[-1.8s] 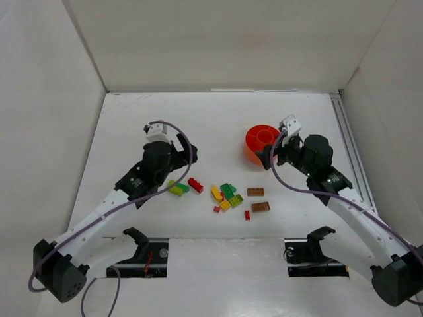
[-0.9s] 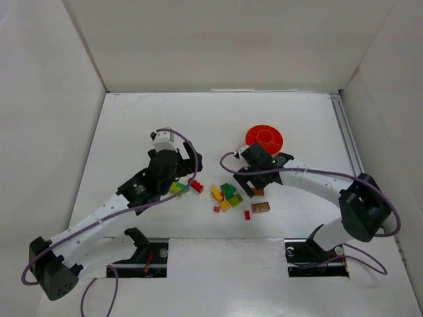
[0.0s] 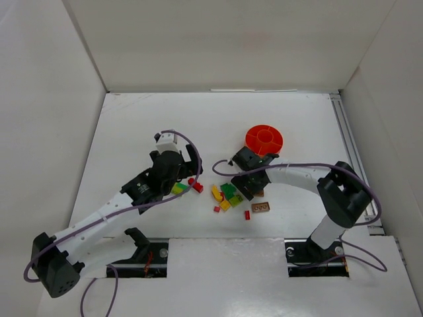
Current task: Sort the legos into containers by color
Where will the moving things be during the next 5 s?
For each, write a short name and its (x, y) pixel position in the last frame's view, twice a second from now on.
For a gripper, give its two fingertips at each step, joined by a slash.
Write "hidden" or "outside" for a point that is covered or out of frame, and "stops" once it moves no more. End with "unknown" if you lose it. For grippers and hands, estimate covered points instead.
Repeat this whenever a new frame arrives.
brown studded lego plate: (255, 192) (252, 188) (241, 156) (271, 124) (279, 119) (267, 125) (258, 129) (262, 126) hidden hidden hidden
robot's left gripper: (176, 162)/(200, 159) (176, 163)/(201, 160) (176, 162)/(200, 159) (178, 154)/(202, 150) (185, 148)/(210, 146) (188, 148)/(212, 147) (188, 147)/(213, 147) (189, 147)/(213, 147) (190, 148)/(214, 148) (189, 157)/(212, 156) (186, 167)/(209, 165)
robot's right gripper: (249, 197)/(260, 186) (248, 189)/(252, 184) (242, 158)/(247, 153) (270, 127)/(277, 124) (275, 123)/(280, 119) (269, 127)/(274, 124) (254, 132)/(258, 127) (259, 130)/(264, 125) (260, 138)/(270, 130) (247, 179)/(262, 164) (258, 214)/(278, 202)

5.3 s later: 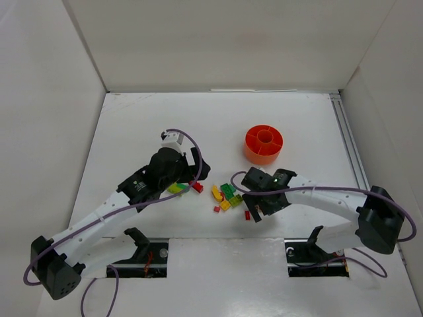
brown lego plate: (260, 207) (260, 207) (260, 205) (259, 198) (258, 190) hidden hidden hidden hidden hidden hidden
robot's left gripper: (186, 169)/(209, 167) (185, 171)/(208, 169) (183, 171)/(206, 169) (182, 171)/(205, 169) (182, 171)/(205, 169) (187, 156)/(211, 155) (185, 150)/(208, 149) stops
robot's right gripper: (259, 219)/(280, 208) (255, 211)/(274, 199) (252, 200)/(264, 192) (252, 205)/(261, 200) (251, 187)/(257, 183) (255, 126)/(260, 121) (256, 122)/(261, 117) (259, 128)/(263, 123) (257, 134)/(264, 126) (259, 124)/(276, 109) (258, 126)/(277, 114)

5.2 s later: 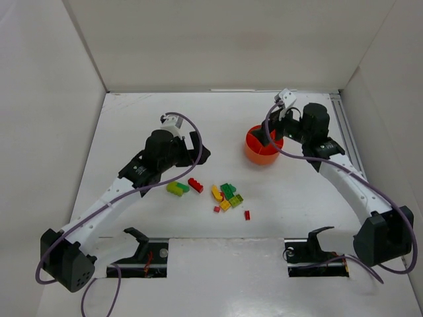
robot's left gripper: (188, 153)/(209, 152) (188, 157)/(210, 155) (183, 173)/(204, 170) (181, 177)/(203, 172) (183, 177)/(204, 174) (183, 178)/(204, 174) (182, 177)/(203, 174) (186, 164)/(209, 161) (190, 158)/(213, 156) stops
robot's right gripper: (251, 130)/(266, 116) (245, 138)/(260, 123) (230, 172)/(242, 156) (242, 211)/(256, 201) (243, 216)/(254, 211) (244, 214)/(247, 212) (246, 189)/(249, 188) (281, 139)/(284, 138) (281, 131)/(284, 130) (278, 131)/(281, 131) (276, 131)/(281, 130)

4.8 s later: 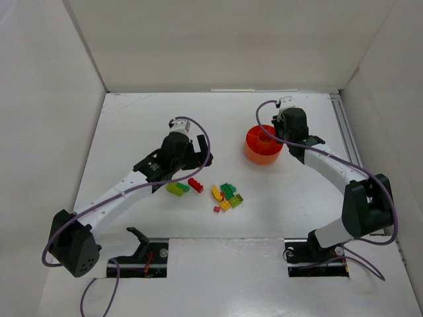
long red lego brick: (196, 185) (196, 185) (196, 185) (196, 185) (197, 184) (209, 174) (223, 163) stops
robot's left gripper: (189, 159)/(212, 156) (189, 162)/(211, 159) (190, 174)/(211, 167) (193, 187)/(208, 178) (195, 185)/(201, 180) (207, 174)/(211, 172) (224, 164)/(226, 168) (227, 163)/(230, 167) (227, 162)/(229, 167) (225, 160)/(228, 164) (219, 151)/(234, 172)
robot's right gripper: (277, 131)/(280, 131) (275, 131)/(283, 129) (283, 128)/(291, 127) (286, 137)/(295, 136) (289, 138)/(298, 136) (284, 140)/(295, 137) (252, 149)/(263, 141) (230, 158)/(241, 149) (225, 159)/(234, 154) (224, 158)/(229, 155) (232, 148)/(237, 146)

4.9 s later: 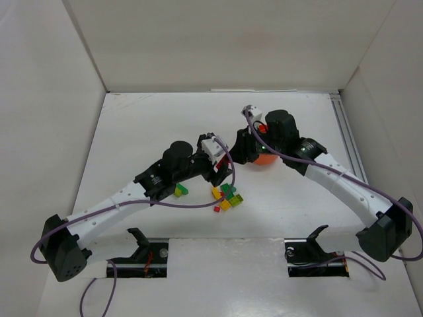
robot's left gripper: (220, 153)/(232, 170) (211, 150)/(230, 167) (193, 157)/(214, 153) (195, 153)/(216, 150) stops
robot's right gripper: (225, 156)/(230, 154) (261, 129)/(268, 127) (291, 124)/(299, 123) (283, 127)/(291, 126) (278, 130)/(286, 129) (278, 131)/(285, 131) (277, 132)/(285, 131) (278, 131)/(285, 130) (279, 128)/(287, 128) (277, 127)/(285, 127) (276, 127)/(283, 127)

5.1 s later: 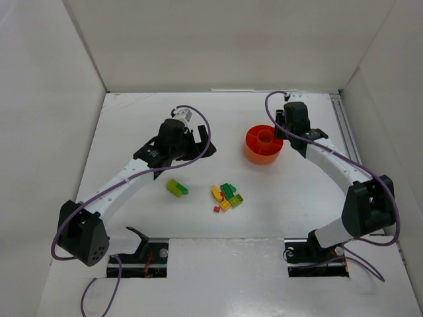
robot's left gripper: (194, 152)/(215, 149) (194, 153)/(215, 150) (193, 154)/(214, 151) (191, 180)/(212, 177) (174, 189)/(195, 180) (166, 196)/(187, 186) (165, 193)/(186, 183) (166, 192)/(187, 181) (177, 179)/(199, 172) (195, 169)/(217, 166) (201, 167)/(222, 165)
robot's right gripper: (276, 129)/(284, 129) (276, 134)/(284, 135) (271, 133)/(286, 135) (246, 161)/(266, 152) (216, 203)/(228, 188) (208, 213)/(213, 204) (211, 213)/(215, 205) (213, 210)/(214, 207) (243, 153)/(245, 152) (276, 138)/(279, 137) (272, 134)/(280, 133)

